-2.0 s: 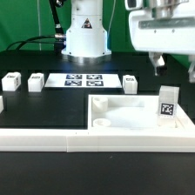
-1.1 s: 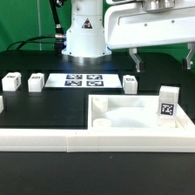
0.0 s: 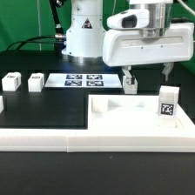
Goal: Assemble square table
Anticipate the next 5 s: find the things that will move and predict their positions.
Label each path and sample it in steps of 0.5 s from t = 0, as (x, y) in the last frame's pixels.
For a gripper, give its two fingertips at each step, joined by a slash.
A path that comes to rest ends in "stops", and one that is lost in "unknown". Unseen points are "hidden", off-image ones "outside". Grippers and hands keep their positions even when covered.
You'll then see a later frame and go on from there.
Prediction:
white table leg with tags: (130, 84) (130, 84) (130, 84) (130, 84) (130, 84) (130, 84) (128, 84) (121, 66) (112, 44) (111, 47) (109, 50)
gripper: (135, 83)/(161, 81) (129, 76)/(155, 74) (125, 77)/(150, 76) (121, 79)/(146, 79) (118, 83)/(142, 83) (117, 84)/(141, 85) (122, 84)/(133, 85) (121, 82)/(132, 82) (106, 44)/(118, 44) (102, 42)/(116, 41) (99, 38)/(115, 37)

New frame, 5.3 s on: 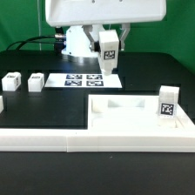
white table leg with tags: (108, 52) (107, 73) (105, 82) (107, 90) (104, 99) (103, 103) stops
gripper: (99, 52)/(115, 51) (97, 68)/(115, 69) (93, 73)/(110, 74) (99, 85)/(116, 85) (93, 95)/(111, 96) (93, 102)/(110, 103) (90, 103)/(112, 104) (82, 102)/(120, 105) (81, 102)/(120, 104) (88, 96)/(127, 95) (82, 97)/(121, 97)

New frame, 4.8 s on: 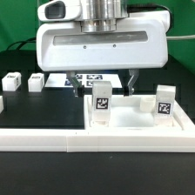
white table leg with tags: (102, 103) (102, 103) (101, 103) (103, 104) (105, 104) stops
white square tabletop: (133, 114) (133, 114) (134, 114) (137, 114) stops
white table leg with tags: (165, 106) (165, 106) (166, 106) (168, 107) stops
gripper: (84, 96)/(123, 95) (86, 97)/(117, 97) (93, 97)/(110, 97) (95, 97)/(109, 100) (99, 96)/(102, 101) (97, 95)/(108, 104) (91, 97)/(118, 102) (85, 100)/(124, 97) (96, 99)/(113, 99) (101, 98)/(112, 102) (110, 98)/(109, 105)

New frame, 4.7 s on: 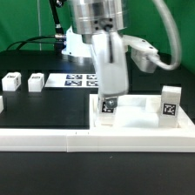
gripper: (107, 98)/(112, 104) (110, 98)/(109, 105) (102, 95)/(119, 107) (87, 98)/(121, 102) (90, 102)/(118, 102) (97, 101)/(111, 103) (103, 100)/(107, 106) (107, 101)/(105, 107) (97, 98)/(117, 108) (84, 100)/(120, 102) (91, 104)/(115, 104)

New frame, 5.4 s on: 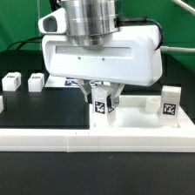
white square tabletop: (138, 115) (138, 115) (138, 115) (138, 115) (138, 115) (138, 115) (138, 114) (137, 114) (137, 112) (138, 111) (137, 114)
gripper: (95, 103)/(110, 105) (101, 101)/(106, 107) (106, 100)/(101, 107) (103, 98)/(115, 109) (91, 100)/(120, 108) (89, 101)/(119, 106) (98, 102)/(110, 106) (97, 101)/(100, 107) (102, 100)/(100, 107) (108, 100)/(100, 107) (111, 98)/(96, 109)

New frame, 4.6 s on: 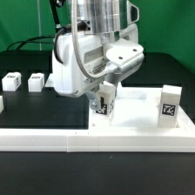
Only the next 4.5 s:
white square tabletop: (137, 111) (137, 115) stops
gripper: (108, 100)/(99, 107) (112, 98)/(96, 109) (113, 97)/(94, 111) (113, 97)/(94, 111) (105, 82)/(102, 93) (97, 81)/(111, 90) (90, 83)/(125, 84) (85, 87)/(121, 85) (76, 104)/(110, 102) (72, 108)/(105, 105)

